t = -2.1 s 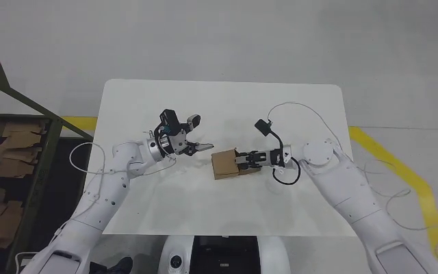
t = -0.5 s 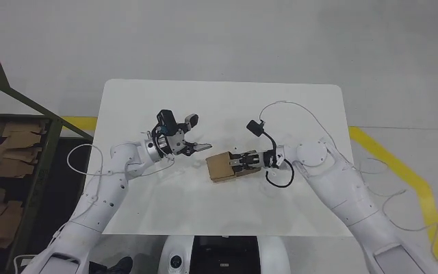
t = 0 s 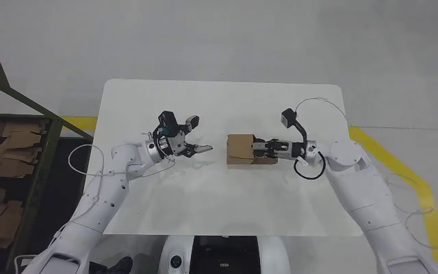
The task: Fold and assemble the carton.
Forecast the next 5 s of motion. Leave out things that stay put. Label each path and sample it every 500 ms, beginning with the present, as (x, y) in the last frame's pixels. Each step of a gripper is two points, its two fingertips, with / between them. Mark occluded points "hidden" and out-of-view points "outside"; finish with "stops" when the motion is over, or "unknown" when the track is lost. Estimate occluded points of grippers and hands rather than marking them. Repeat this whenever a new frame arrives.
robot's left gripper: (198, 117)/(212, 150) (215, 128)/(224, 167) (232, 132)/(236, 175) (237, 138)/(240, 169) (236, 139)/(239, 166) (235, 140)/(238, 164) (229, 137)/(233, 160) (229, 133)/(233, 158) (234, 141)/(237, 165) stops
robot's right gripper: (251, 146)/(251, 146) (257, 144)/(257, 144) (253, 150)/(253, 150) (251, 151)/(251, 151) (251, 150)/(251, 150) (252, 149)/(252, 151) (278, 134)/(278, 137) (266, 149)/(267, 152) (262, 150)/(262, 152) (262, 153)/(262, 155) (260, 154)/(261, 157)

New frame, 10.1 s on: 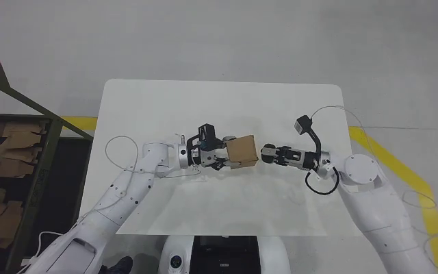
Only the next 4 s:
brown cardboard carton: (242, 151) (243, 154) (237, 154) (233, 154) stops
robot's left gripper: (236, 140)/(240, 163) (238, 142)/(242, 166) (231, 143)/(235, 164) (225, 138)/(231, 170) (216, 125)/(226, 165) (163, 82)/(188, 110) (136, 76)/(163, 92) (121, 73)/(150, 86) (119, 73)/(149, 86)
robot's right gripper: (260, 150)/(261, 151) (255, 153)/(255, 154) (269, 148)/(269, 149) (266, 150)/(266, 150) (271, 139)/(271, 141) (313, 102)/(314, 107) (350, 81)/(361, 87) (358, 81)/(381, 90) (358, 81)/(381, 90)

